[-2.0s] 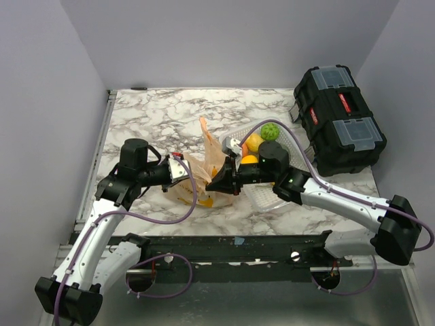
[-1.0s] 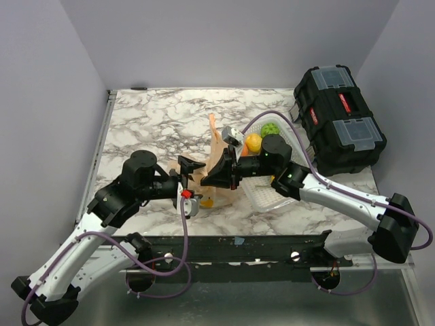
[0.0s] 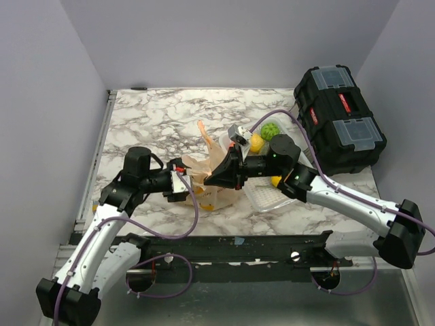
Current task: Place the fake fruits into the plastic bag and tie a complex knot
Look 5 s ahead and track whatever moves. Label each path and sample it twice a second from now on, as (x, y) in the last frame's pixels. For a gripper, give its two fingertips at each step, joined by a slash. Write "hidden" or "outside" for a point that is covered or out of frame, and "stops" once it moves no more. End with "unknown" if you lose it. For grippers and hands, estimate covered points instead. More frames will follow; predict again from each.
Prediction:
robot's left gripper: (192, 169)/(194, 190) (188, 167)/(187, 193) (197, 170)/(194, 185) (201, 183)/(201, 184) (196, 180)/(196, 181) (197, 180)/(197, 181) (196, 183)/(196, 184) (196, 184)/(196, 184) (206, 170)/(206, 170) (209, 169)/(209, 170) (212, 170)/(212, 170)
robot's right gripper: (203, 182)/(203, 181) (203, 185)/(203, 184) (207, 192)/(207, 191) (211, 195)/(211, 194) (225, 161)/(232, 138) (215, 160)/(219, 141) (218, 164)/(213, 147) (210, 169)/(209, 168) (212, 167)/(212, 166) (216, 180)/(212, 165) (212, 179)/(209, 168)

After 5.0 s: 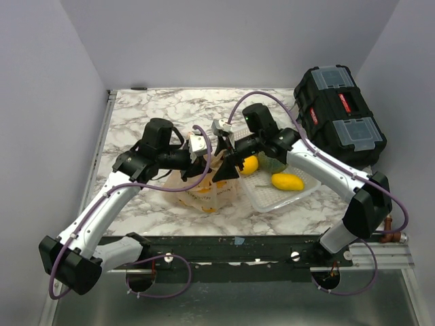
robot's left gripper: (212, 170)/(212, 170) (190, 156)/(194, 173) (192, 128)/(200, 143) (202, 135)/(205, 140) (198, 144)/(198, 144) (214, 195)/(214, 195) (199, 168)/(199, 168) (201, 167)/(201, 168) (201, 173)/(202, 173) stops
robot's right gripper: (212, 179)/(209, 168) (211, 172)/(211, 172) (213, 174)/(213, 174) (214, 176)/(214, 175) (215, 169)/(215, 168) (213, 168)/(213, 168) (199, 164)/(199, 164) (182, 171)/(185, 166) (222, 141)/(225, 132) (213, 175)/(217, 164) (182, 186)/(185, 175)

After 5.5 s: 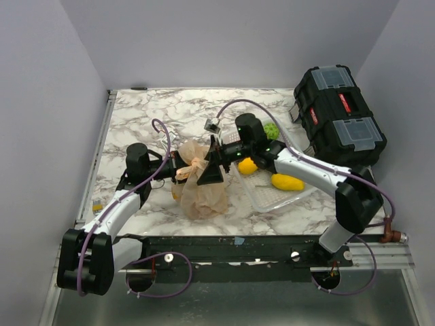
robot's left gripper: (204, 174)/(204, 174) (204, 174)/(204, 174) (203, 175)/(203, 175) (203, 174)/(204, 174) (207, 173)/(207, 173) (206, 175)/(206, 175) (205, 175)/(205, 175) (205, 175)/(205, 175) (208, 178)/(208, 178) (213, 179)/(213, 179) (210, 174)/(210, 174)
robot's right gripper: (197, 182)/(199, 170) (208, 166)/(210, 159) (205, 153)/(207, 148) (201, 178)/(203, 170) (190, 180)/(191, 171) (195, 179)/(197, 169) (209, 167)/(210, 162) (203, 181)/(204, 173) (195, 183)/(195, 174) (189, 187)/(189, 177) (191, 190)/(190, 180)

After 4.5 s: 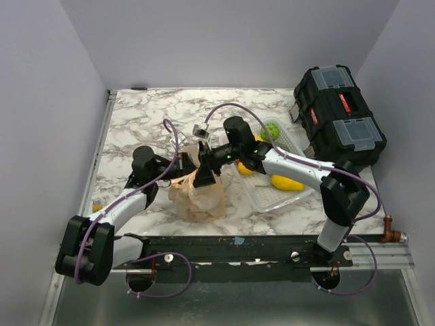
robot's right gripper: (189, 187)/(189, 177) (191, 190)/(190, 180) (192, 184)/(190, 172) (214, 174)/(214, 163) (196, 187)/(197, 180) (186, 183)/(187, 174) (215, 176)/(216, 168) (213, 175)/(215, 170) (210, 175)/(211, 170) (210, 174)/(210, 174) (209, 175)/(209, 175)

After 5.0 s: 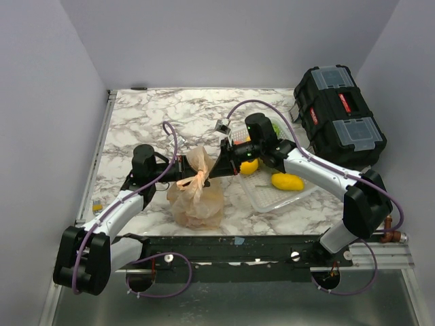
robot's left gripper: (210, 182)/(210, 183) (209, 182)/(209, 182) (209, 182)/(209, 182) (209, 181)/(209, 181) (195, 176)/(198, 178) (173, 167)/(180, 177) (185, 174)/(190, 180) (183, 171)/(184, 171) stops
robot's right gripper: (209, 175)/(209, 175) (209, 175)/(209, 174) (207, 177)/(208, 174) (207, 178)/(207, 177) (211, 178)/(211, 178) (213, 177)/(213, 177) (213, 174)/(213, 174) (217, 166)/(218, 166) (216, 170)/(217, 169) (209, 177)/(213, 167) (212, 176)/(212, 176)

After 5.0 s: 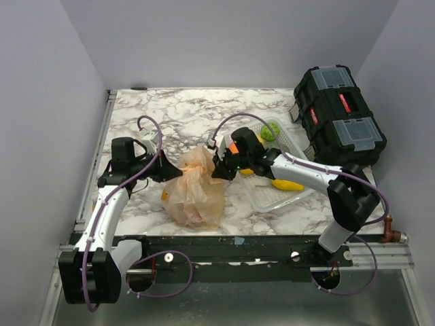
translucent orange plastic bag: (194, 190) (197, 186) (199, 181) (199, 182) (199, 182) (200, 180) (201, 177) (201, 171) (200, 168) (201, 156) (196, 163)
robot's left gripper: (182, 172)/(182, 172) (162, 164)/(162, 164) (153, 165)/(154, 165) (163, 157)/(167, 159) (167, 154)/(175, 161) (168, 157)/(169, 158) (165, 161)/(165, 161) (152, 155)/(152, 155) (141, 155)/(141, 155) (144, 154)/(144, 154) (135, 151)/(135, 151)
robot's right gripper: (212, 176)/(212, 176) (224, 168)/(224, 167) (229, 164)/(229, 164) (226, 167)/(226, 167) (226, 167)/(226, 166) (229, 162)/(230, 160) (232, 155)/(233, 154) (241, 153)/(241, 152) (258, 142)/(258, 142) (261, 131)/(261, 131) (254, 135)/(254, 134)

